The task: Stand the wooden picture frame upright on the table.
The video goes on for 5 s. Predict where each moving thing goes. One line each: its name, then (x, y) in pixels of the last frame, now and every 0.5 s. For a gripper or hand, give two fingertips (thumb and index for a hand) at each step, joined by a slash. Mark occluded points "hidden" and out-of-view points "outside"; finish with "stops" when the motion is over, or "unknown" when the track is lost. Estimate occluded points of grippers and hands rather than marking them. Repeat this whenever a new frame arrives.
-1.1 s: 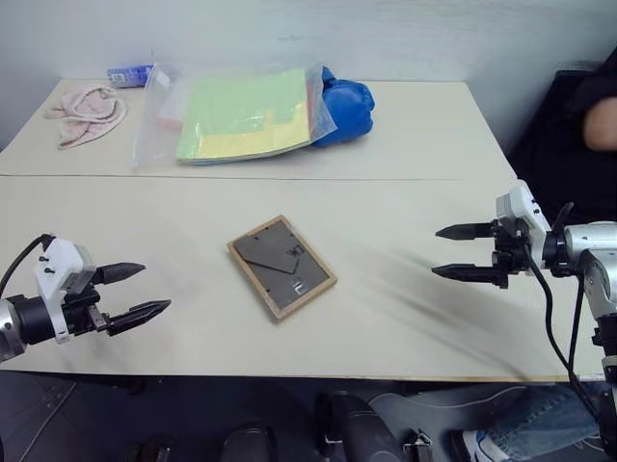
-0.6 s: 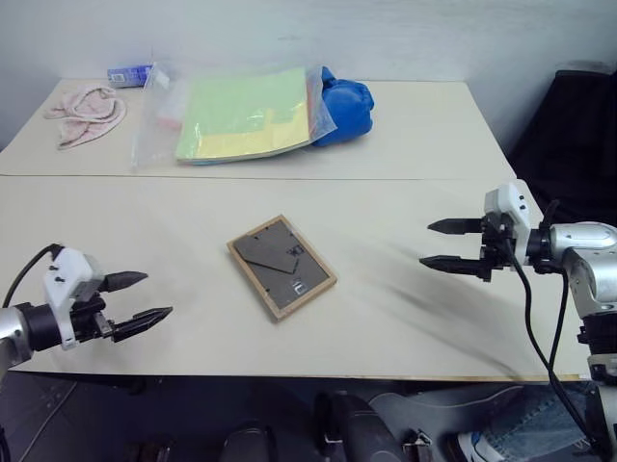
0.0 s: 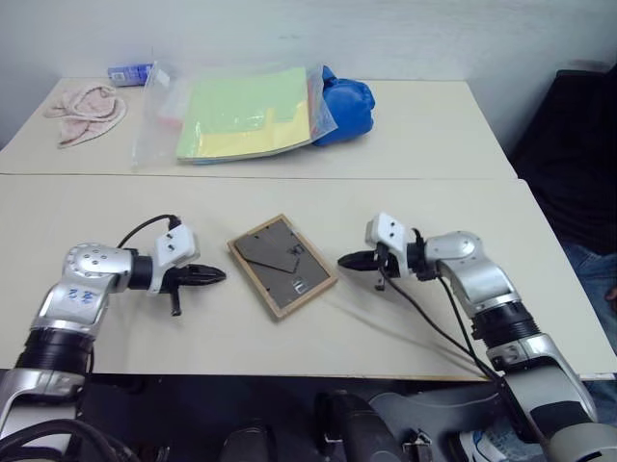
wooden picture frame: (282, 267) (288, 263) (290, 259) (285, 258) (282, 255) (287, 243) (290, 239) (288, 232) (287, 225) (290, 214) (303, 216)
left gripper: (225, 273)/(227, 277) (238, 279)/(236, 282) (250, 288)/(246, 290) (273, 286)/(268, 289) (291, 285)/(286, 289) (293, 283)/(287, 287) (294, 284)/(288, 287) (291, 276)/(286, 279) (289, 268)/(284, 271) (184, 241)/(199, 261) (195, 230)/(220, 263)
right gripper: (337, 261)/(338, 263) (335, 270)/(336, 272) (335, 275)/(337, 277) (328, 282)/(330, 284) (319, 277)/(320, 283) (302, 227)/(293, 256) (295, 213)/(281, 247) (300, 215)/(291, 229) (306, 216)/(300, 211) (314, 220)/(311, 199) (309, 237)/(305, 243)
human hand: (605, 297)/(612, 308) (604, 298)/(610, 308) (604, 299)/(610, 309) (606, 302)/(612, 312) (607, 303)/(613, 314) (605, 299)/(611, 310) (602, 295)/(608, 307) (598, 291)/(605, 303) (594, 287)/(602, 299) (587, 283)/(597, 297) (602, 296)/(610, 310)

